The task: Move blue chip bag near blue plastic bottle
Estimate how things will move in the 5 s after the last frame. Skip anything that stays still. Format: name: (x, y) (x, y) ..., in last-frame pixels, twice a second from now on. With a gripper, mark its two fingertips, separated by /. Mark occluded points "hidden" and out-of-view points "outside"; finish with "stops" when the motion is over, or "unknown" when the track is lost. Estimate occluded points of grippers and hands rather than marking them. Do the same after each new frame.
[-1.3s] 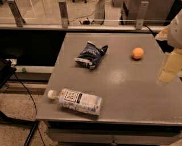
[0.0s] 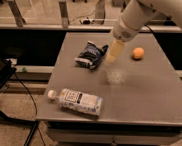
blue chip bag: (92, 56) (91, 56) (91, 56) (92, 55) (94, 53) (98, 53) (100, 56) (103, 59) (102, 65) (95, 73) (92, 76)
robot gripper with yellow fingers: (107, 64)/(110, 33) (97, 63)/(101, 34) (86, 61)/(92, 36) (86, 57)/(89, 45) (89, 51)/(91, 46) (93, 48)/(94, 46) (96, 51)/(97, 48) (99, 53)/(100, 51) (97, 60)/(98, 57) (91, 68)/(92, 65) (88, 71)/(89, 68)

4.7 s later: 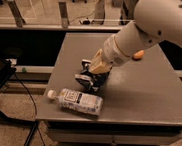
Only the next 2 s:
blue chip bag: (93, 76) (92, 76) (92, 76) (93, 80) (93, 80)
robot gripper with yellow fingers: (89, 71)/(90, 68) (88, 71)/(89, 68) (88, 72)/(88, 68) (89, 81)/(89, 56) (96, 84)/(94, 42)

